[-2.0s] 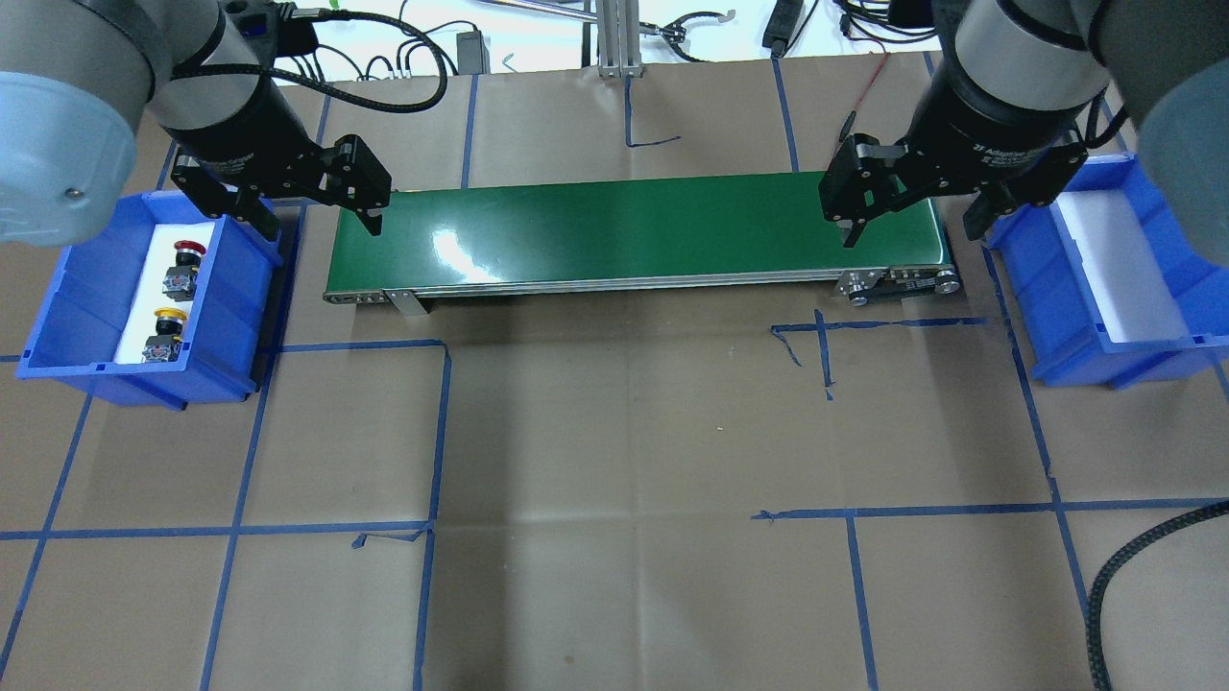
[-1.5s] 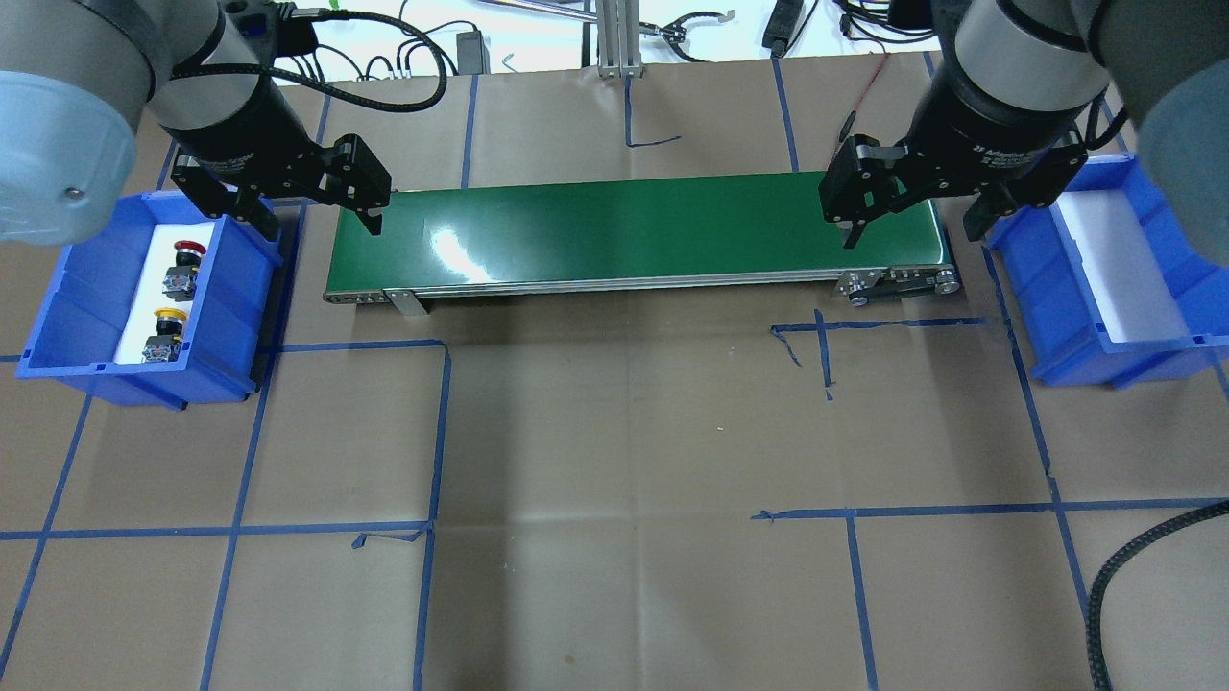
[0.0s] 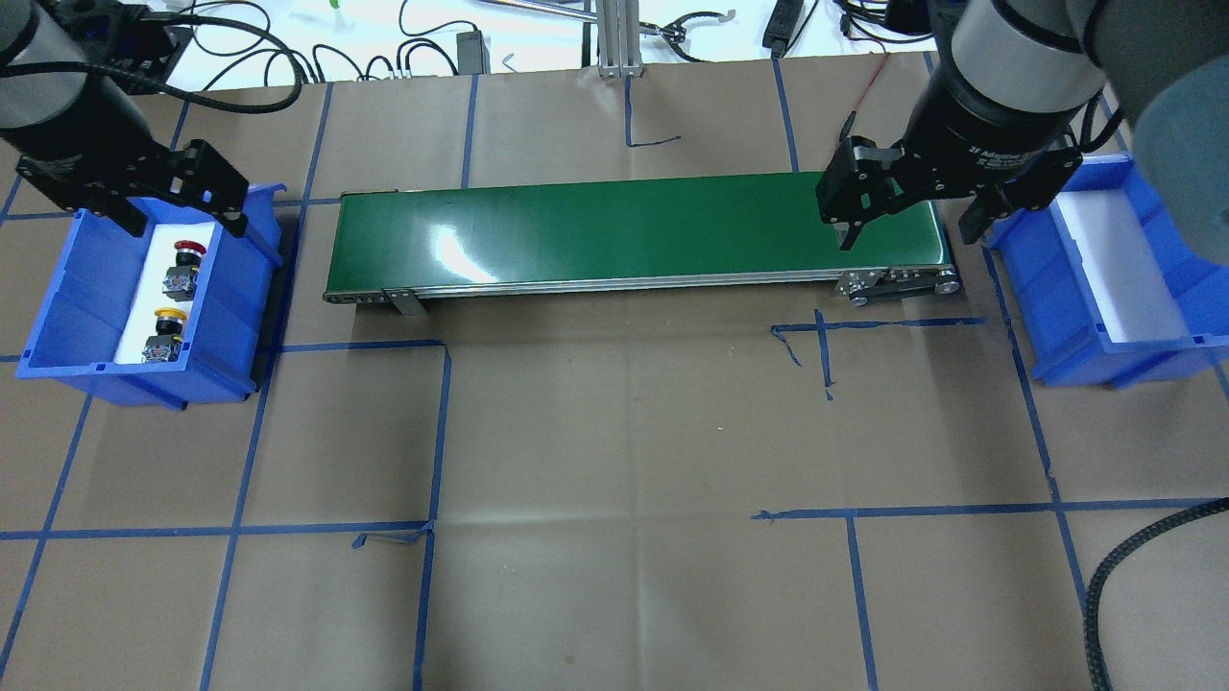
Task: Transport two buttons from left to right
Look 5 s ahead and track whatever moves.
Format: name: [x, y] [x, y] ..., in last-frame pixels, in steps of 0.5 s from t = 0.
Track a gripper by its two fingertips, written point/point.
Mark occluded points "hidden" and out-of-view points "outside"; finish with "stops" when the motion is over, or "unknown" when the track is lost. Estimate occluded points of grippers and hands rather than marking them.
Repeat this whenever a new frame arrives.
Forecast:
yellow-capped push button: [167, 334] [167, 334] [167, 334] [167, 334] [167, 334] [167, 334] [167, 334] [167, 334] [155, 332] [107, 280] [67, 223]
robot's left gripper: [148, 229]/[241, 229] [1, 258]/[90, 257] outside/[62, 261] [28, 275]/[104, 272] [83, 295]/[152, 292] [126, 321]/[190, 318] [141, 336]/[203, 332] [148, 340]/[200, 336] [155, 337]/[183, 333] [81, 288]/[112, 284] [62, 216]/[96, 214]

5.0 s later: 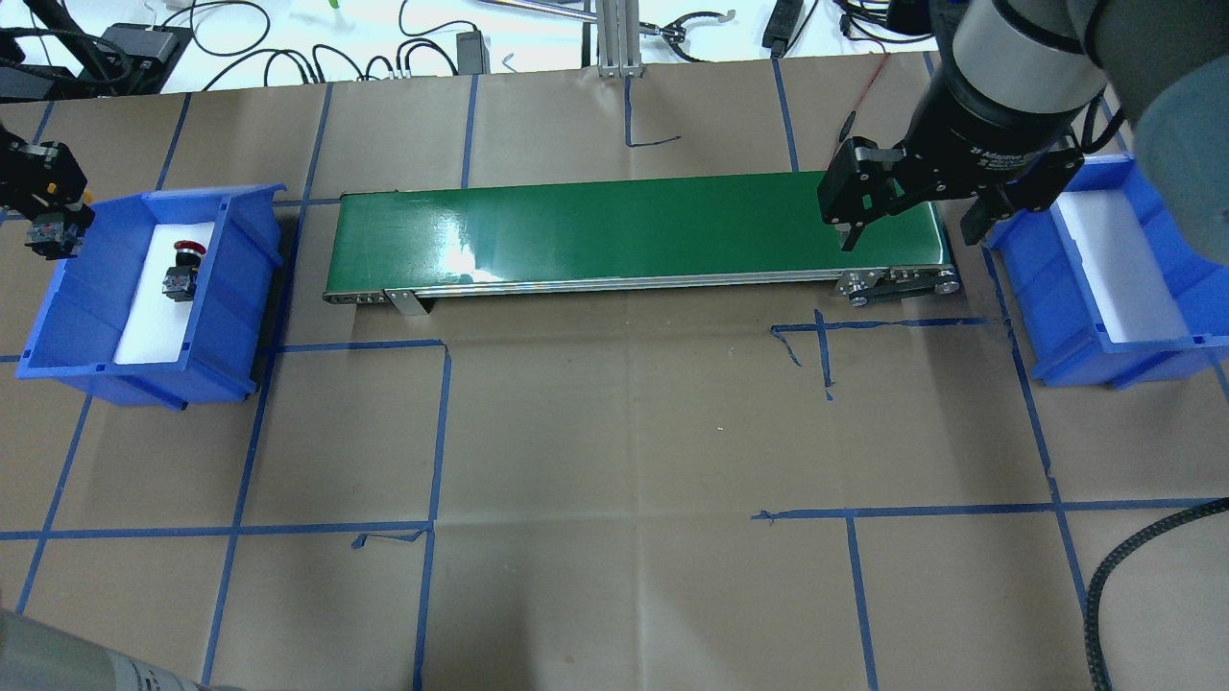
yellow-capped push button: [58, 225] [186, 203] [315, 181] [352, 196] [378, 216] [400, 227] [418, 227] [436, 227] [450, 226] [467, 226] [484, 225]
robot's left gripper: [56, 222]/[90, 220] [186, 161]/[220, 162] [312, 171]/[344, 171] [363, 203]/[392, 204] [381, 227]/[409, 227] [376, 221]/[414, 222] [333, 181]/[403, 182] [280, 160]/[362, 161] [236, 161]/[323, 162] [104, 172]/[191, 167] outside/[79, 203]

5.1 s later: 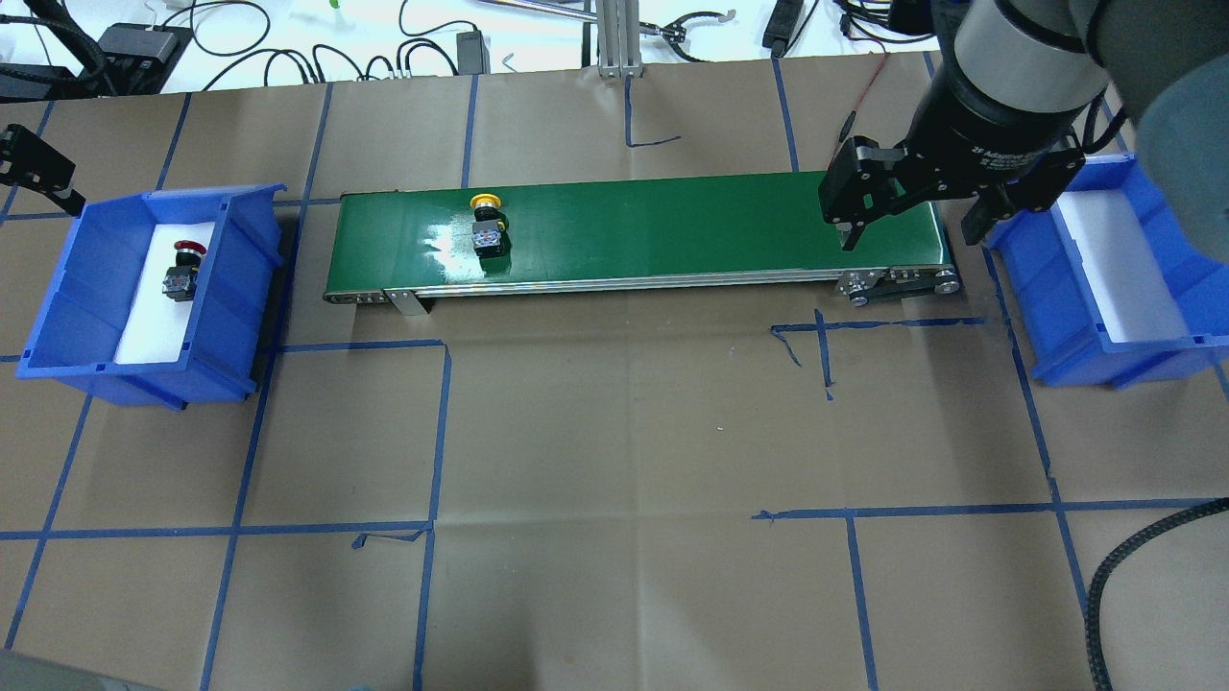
yellow-capped push button: [488, 225] [504, 223] [519, 223] [536, 222] [551, 221] [568, 221] [584, 219] [601, 219] [618, 218] [635, 217] [653, 217]
red-capped push button: [184, 271] [184, 271] [184, 271] [184, 271] [184, 271] [184, 271] [177, 263] [108, 222] [107, 184] [195, 161] [316, 167]
robot's left gripper: outside/[77, 209] [59, 227]/[131, 224] [114, 245]/[178, 242] [145, 254]/[207, 252] [160, 264]/[220, 262] [181, 270]/[211, 269] [171, 262]/[198, 260] [106, 222]/[136, 219] [66, 180]/[101, 175] [193, 151]/[229, 148] [312, 157]/[346, 154]
robot's right gripper: [848, 239]/[960, 236] [848, 239]/[960, 235] [848, 239]/[960, 235] [847, 239]/[960, 235] [844, 251]/[954, 248] [839, 265]/[948, 262] [836, 237]/[941, 232] [821, 195]/[919, 191] [801, 175]/[892, 171] [789, 171]/[874, 168] [787, 176]/[870, 173]

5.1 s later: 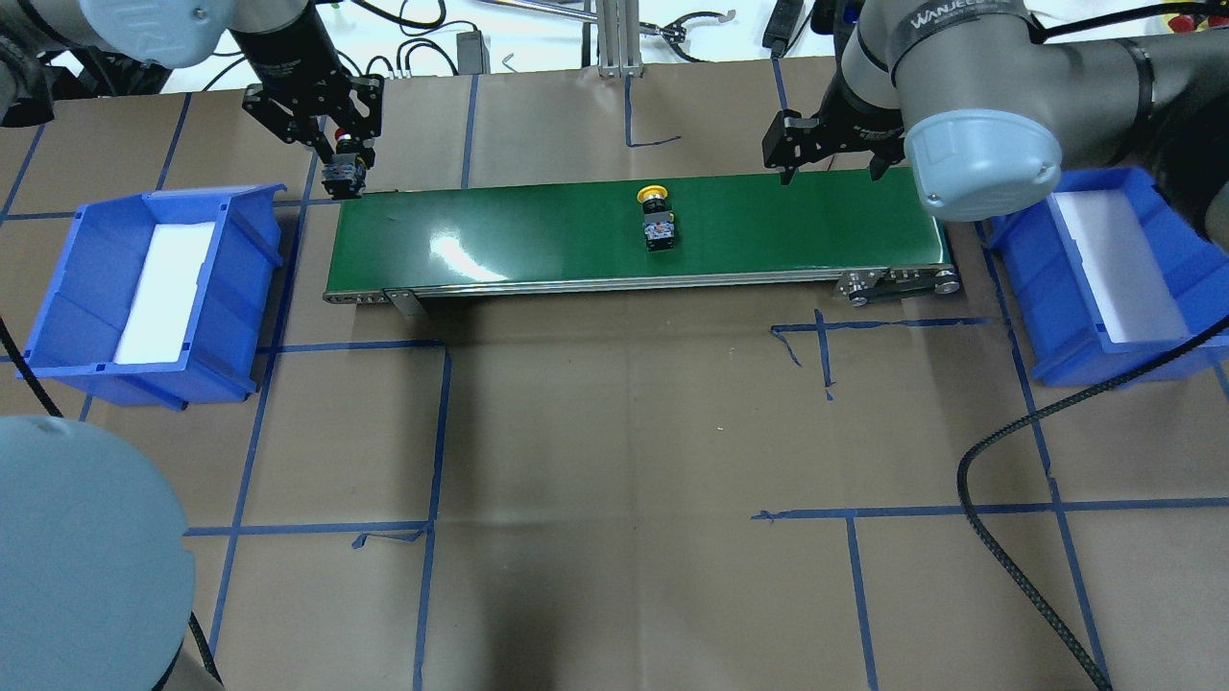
yellow-capped push button: [657, 217] [673, 215] [691, 215] [709, 214] [726, 213] [743, 213] [762, 213] [781, 213] [780, 213] [824, 190] [946, 155]
red-capped push button: [344, 169] [380, 198] [396, 219] [400, 225] [401, 227] [401, 227] [411, 228] [430, 228] [447, 228] [464, 228] [481, 227]
robot's left gripper: [330, 162]/[363, 159] [371, 193]/[402, 191] [389, 216]/[418, 214] [392, 223]/[421, 221] [393, 224]/[422, 222] [393, 224]/[422, 223] [380, 219]/[428, 216] [351, 196]/[419, 191] [318, 180]/[394, 176] [279, 193]/[368, 185] [256, 229]/[353, 220]
robot's right gripper: [787, 176]/[870, 173] [785, 187]/[865, 185] [777, 171]/[855, 169] [772, 176]/[847, 173] [766, 184]/[838, 181] [754, 190]/[824, 192] [744, 200]/[812, 203] [744, 214]/[810, 218] [760, 223]/[792, 224] [792, 209]/[822, 208] [911, 163]/[945, 159]

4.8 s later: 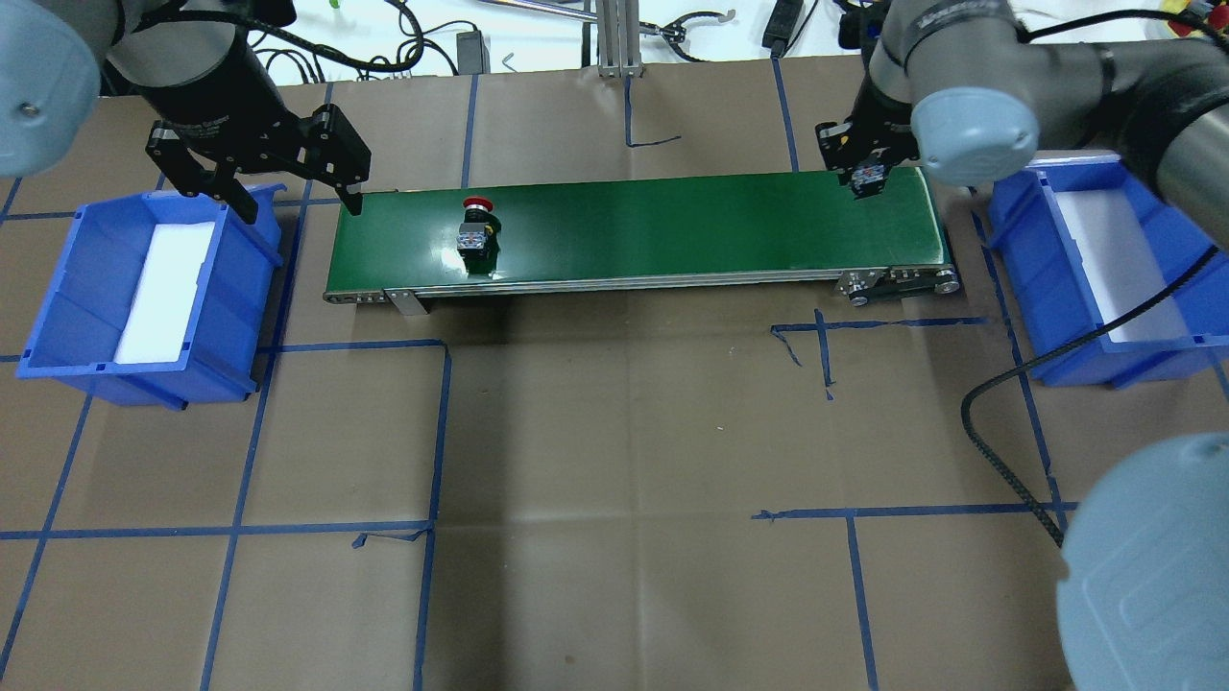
yellow-capped push button: [864, 167] [1074, 140] [1168, 166] [1152, 217] [1138, 256] [1129, 290] [1127, 308] stops
red-capped push button: [474, 227] [493, 227] [510, 226] [527, 224] [544, 223] [562, 223] [577, 222] [594, 220] [612, 220] [629, 219] [648, 219]
robot's right gripper: [846, 179]/[879, 176] [1047, 152]/[1084, 146] [1155, 183]/[1190, 178] [1128, 236]/[1160, 231] [1107, 275]/[1139, 271] [1111, 306]/[1142, 303] [1110, 321]/[1147, 317] [1108, 300]/[1181, 293] [1124, 239]/[1203, 227] [1063, 157]/[1150, 149] [914, 143]/[997, 151]

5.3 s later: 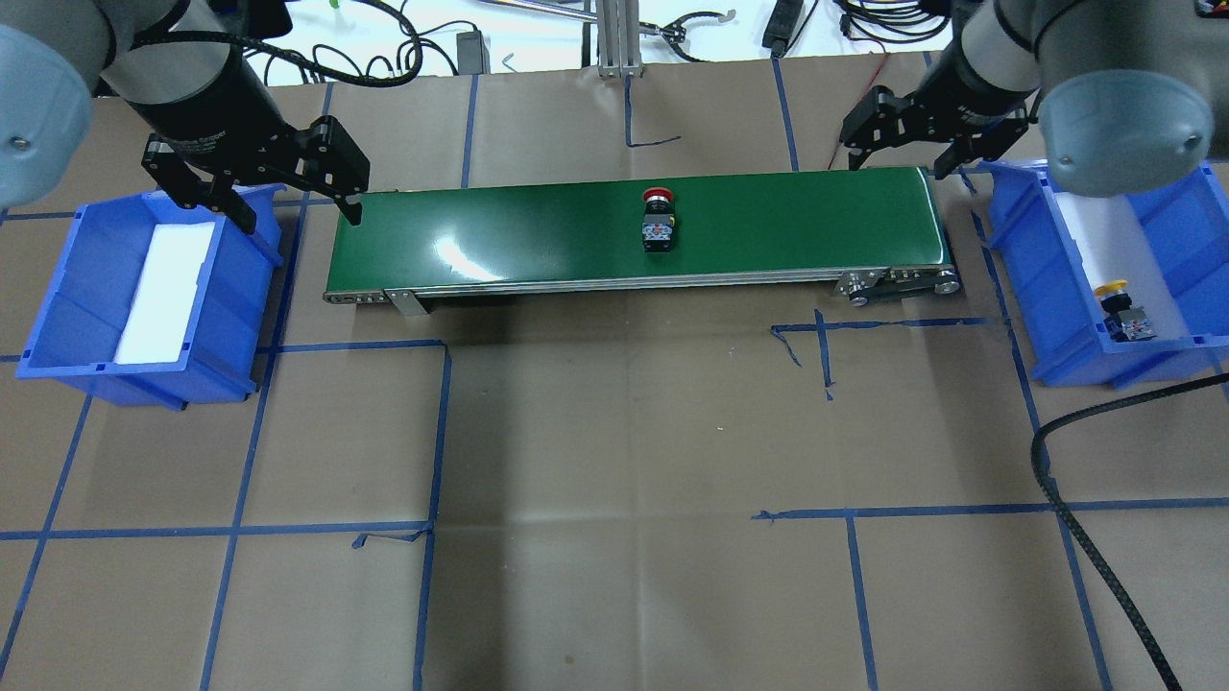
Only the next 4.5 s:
red-capped push button: [659, 219] [676, 217] [694, 217] [710, 216] [726, 215] [743, 215] [755, 215] [831, 177] [955, 127] [1124, 121]
robot's right gripper: [855, 161]/[934, 170] [780, 183]/[854, 190] [732, 195]/[801, 201] [726, 205]/[792, 213] [717, 206]/[782, 212] [718, 222]/[776, 227] [734, 232]/[764, 235] [776, 202]/[808, 202] [944, 139]/[980, 134] [1117, 140]/[1152, 133]

